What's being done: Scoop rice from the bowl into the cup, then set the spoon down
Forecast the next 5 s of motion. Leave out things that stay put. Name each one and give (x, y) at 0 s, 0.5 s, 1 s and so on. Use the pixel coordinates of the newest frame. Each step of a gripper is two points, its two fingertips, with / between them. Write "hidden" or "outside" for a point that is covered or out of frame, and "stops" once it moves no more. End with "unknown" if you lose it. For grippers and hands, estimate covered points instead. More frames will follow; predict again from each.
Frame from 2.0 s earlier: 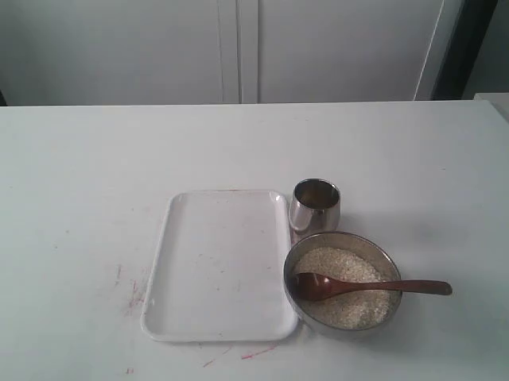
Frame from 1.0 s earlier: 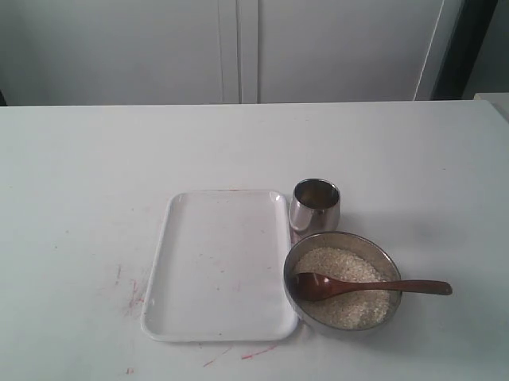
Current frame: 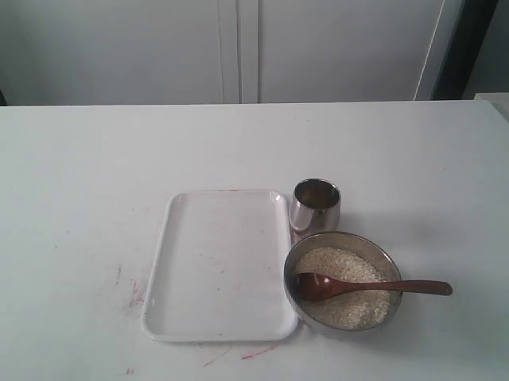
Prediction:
robot's right gripper: outside outside (474, 126)/(474, 126) (455, 262)/(455, 262) (456, 287)/(457, 282) (447, 295)/(439, 246) (434, 317)/(419, 270) (430, 318)/(420, 276) (423, 317)/(414, 275) (421, 313)/(414, 280) (420, 309)/(414, 283)

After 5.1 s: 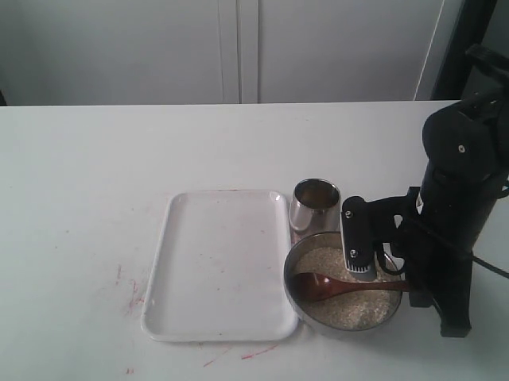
brown wooden spoon: (371, 287) (371, 288) (386, 231) (400, 173) (402, 190) (395, 258) (394, 258) (393, 266) (396, 275) (383, 281) (382, 282)
robot's right gripper: (420, 307)/(415, 285) (426, 308)/(424, 293) (450, 283)/(462, 271) (450, 168)/(465, 151) (478, 242)/(478, 222) (461, 251)/(458, 233) (460, 248)/(457, 229) (455, 260)/(452, 242) (453, 290)/(451, 271) (419, 304)/(419, 286) (434, 319)/(437, 302)

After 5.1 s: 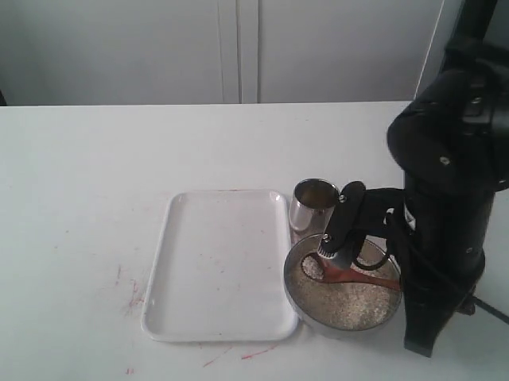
brown wooden spoon: (383, 282) (406, 298) (417, 285) (399, 249) (381, 214) (386, 196) (391, 179) (393, 170) (395, 163) (395, 153) (392, 149)
robot's right gripper: (436, 315)/(440, 298) (469, 353)/(478, 336) (471, 350)/(484, 336) (430, 265)/(445, 254) (408, 235)/(418, 223) (424, 219)/(430, 205) (431, 201)/(434, 186) (427, 180)/(429, 164) (430, 178)/(431, 162) (439, 156)/(437, 140) (438, 142)/(434, 127)

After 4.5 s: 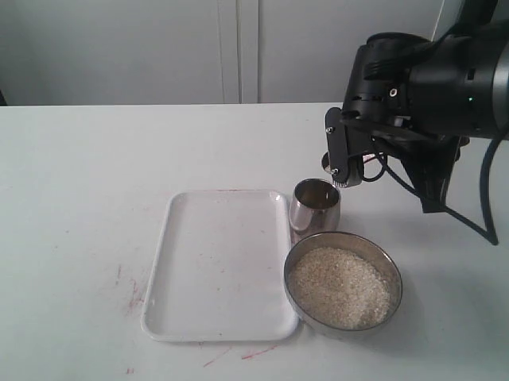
brown wooden spoon: (395, 153) (392, 149) (388, 145) (374, 154) (352, 173) (291, 223) (233, 272) (214, 267) (206, 249) (216, 246) (222, 251)
robot's right gripper: (439, 156)/(437, 140) (438, 142)/(434, 127) (428, 131)/(422, 116) (438, 125)/(432, 110) (385, 203)/(394, 188) (322, 274)/(339, 260) (256, 350)/(277, 335) (179, 245)/(198, 240) (183, 272)/(201, 272) (211, 278)/(227, 278) (220, 273)/(234, 273)

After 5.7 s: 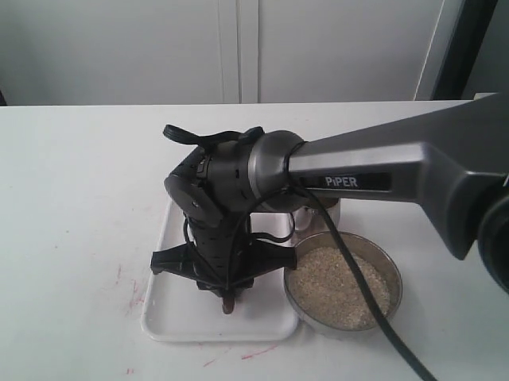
robot's right gripper: (220, 291)/(235, 291) (215, 287)/(230, 287) (211, 285)/(227, 284) (204, 278)/(229, 277) (211, 284)/(231, 279) (237, 321)/(237, 321) (304, 357)/(304, 356) (414, 378)/(414, 378) (425, 284)/(425, 283) (380, 151)/(380, 151) (507, 119)/(507, 119)

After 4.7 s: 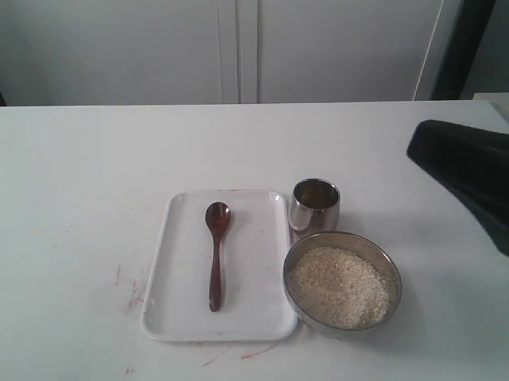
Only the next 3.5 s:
robot's right gripper: (426, 133)/(426, 133) (507, 139)/(507, 139) outside outside outside stops

